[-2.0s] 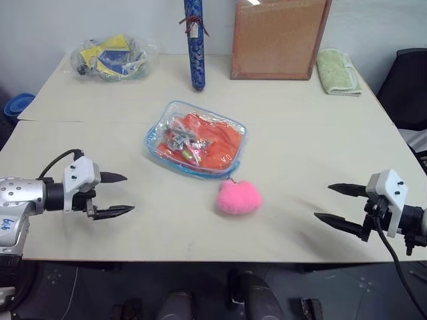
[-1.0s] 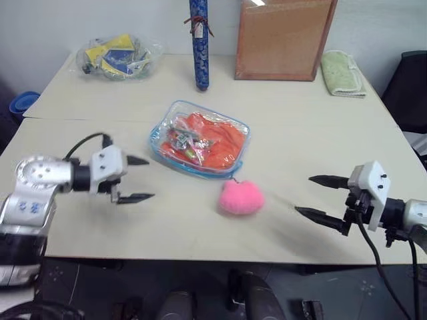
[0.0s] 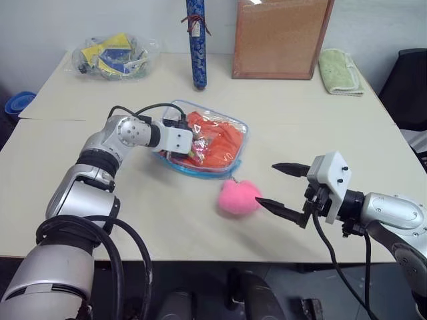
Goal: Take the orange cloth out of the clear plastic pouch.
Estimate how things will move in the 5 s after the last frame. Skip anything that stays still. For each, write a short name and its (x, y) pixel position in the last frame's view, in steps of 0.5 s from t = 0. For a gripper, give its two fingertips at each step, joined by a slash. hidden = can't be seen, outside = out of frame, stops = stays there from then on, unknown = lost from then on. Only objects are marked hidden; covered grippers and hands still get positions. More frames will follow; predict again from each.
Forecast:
clear plastic pouch with blue trim: (197, 140) (197, 140) (197, 140) (197, 140) (197, 140) (202, 138) (203, 139) (196, 148) (189, 157) stops
orange cloth: (200, 141) (200, 141) (200, 141) (200, 141) (200, 141) (204, 140) (205, 141) (199, 149) (193, 157) stops
small plastic bag of colorful pens: (186, 142) (179, 131) (44, 175) (39, 184) (35, 191) stops
left gripper: (193, 134)/(189, 156) (185, 130)/(183, 135) (59, 167)/(61, 170) (82, 154)/(91, 171) (113, 137)/(124, 165) (149, 139)/(152, 157) (170, 147)/(170, 152) (166, 164)/(168, 172) (163, 180)/(166, 193) (198, 181)/(196, 204) (247, 189)/(235, 211)
right gripper: (271, 166)/(255, 198) (267, 163)/(252, 196) (237, 175)/(234, 212) (240, 175)/(237, 211) (244, 174)/(240, 209) (258, 173)/(248, 207) (267, 172)/(254, 205) (263, 175)/(252, 209) (259, 179)/(250, 213) (271, 184)/(259, 217) (284, 189)/(270, 221)

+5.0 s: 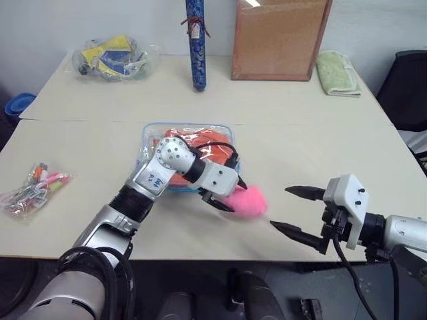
clear plastic pouch with blue trim: (189, 157) (188, 157) (185, 149) (183, 148) (185, 145) (198, 141) (200, 141) (198, 140) (199, 139) (206, 150) (219, 181)
orange cloth: (193, 157) (193, 157) (189, 150) (187, 149) (189, 146) (201, 143) (203, 143) (200, 142) (201, 141) (207, 153) (221, 183)
pink plush heart keychain: (244, 201) (236, 201) (219, 199) (220, 198) (210, 195) (185, 188) (186, 190) (187, 190) (189, 190) (169, 195) (120, 206)
left gripper: (247, 189)/(235, 211) (230, 199)/(226, 205) (213, 196)/(211, 203) (214, 195)/(211, 202) (202, 190)/(199, 197) (170, 182)/(168, 189) (173, 187)/(171, 194) (178, 187)/(177, 195) (180, 187)/(179, 195) (158, 190)/(157, 198) (103, 198)/(103, 207)
right gripper: (284, 189)/(270, 221) (278, 160)/(264, 189) (233, 163)/(231, 181) (221, 163)/(221, 179) (221, 170)/(221, 174) (228, 172)/(227, 176) (229, 170)/(228, 180) (225, 167)/(223, 183) (220, 168)/(219, 176) (234, 181)/(233, 184) (265, 207)/(266, 211)

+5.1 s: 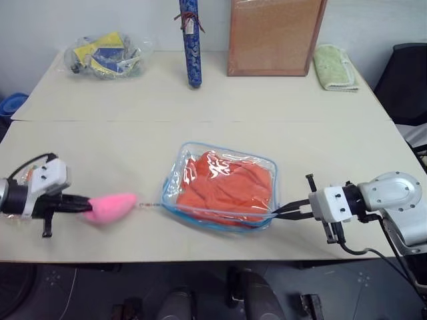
clear plastic pouch with blue trim: (222, 187) (219, 187) (216, 185) (217, 183) (229, 177) (240, 172) (243, 164) (244, 164) (243, 161) (246, 163) (250, 166)
orange cloth: (223, 189) (222, 188) (220, 186) (221, 183) (231, 178) (241, 173) (244, 165) (244, 165) (243, 162) (247, 181) (254, 216)
pink plush heart keychain: (110, 208) (120, 217) (129, 214) (135, 214) (147, 213) (159, 211) (175, 206) (174, 206) (176, 206) (180, 206) (182, 205)
left gripper: (92, 200)/(92, 209) (121, 202)/(119, 218) (152, 186)/(147, 210) (176, 188)/(170, 209) (189, 183)/(188, 196) (203, 178)/(205, 183) (217, 181)/(219, 186) (220, 180)/(222, 185) (221, 177)/(223, 182) (218, 172)/(220, 176) (212, 165)/(214, 168)
right gripper: (272, 213)/(273, 216) (270, 204)/(267, 217) (268, 194)/(260, 219) (268, 192)/(257, 219) (269, 197)/(259, 220) (271, 201)/(260, 221) (257, 183)/(251, 195) (254, 181)/(248, 193) (246, 177)/(244, 184) (249, 199)/(249, 203) (262, 235)/(263, 240)

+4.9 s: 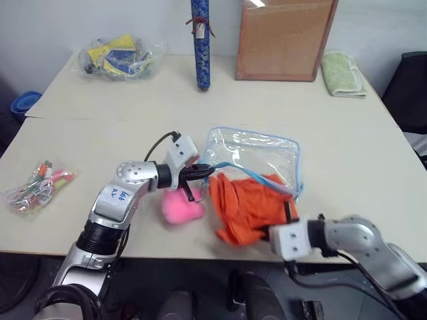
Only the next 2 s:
orange cloth: (253, 207) (304, 217) (355, 189) (354, 185) (353, 183)
left gripper: (213, 166)/(216, 170) (210, 168)/(212, 172) (198, 168)/(202, 177) (168, 150)/(175, 170) (152, 140)/(160, 166)
right gripper: (258, 229)/(259, 235) (318, 227)/(317, 230) (378, 206)/(379, 215) (399, 222)/(407, 242) (411, 230)/(422, 257)

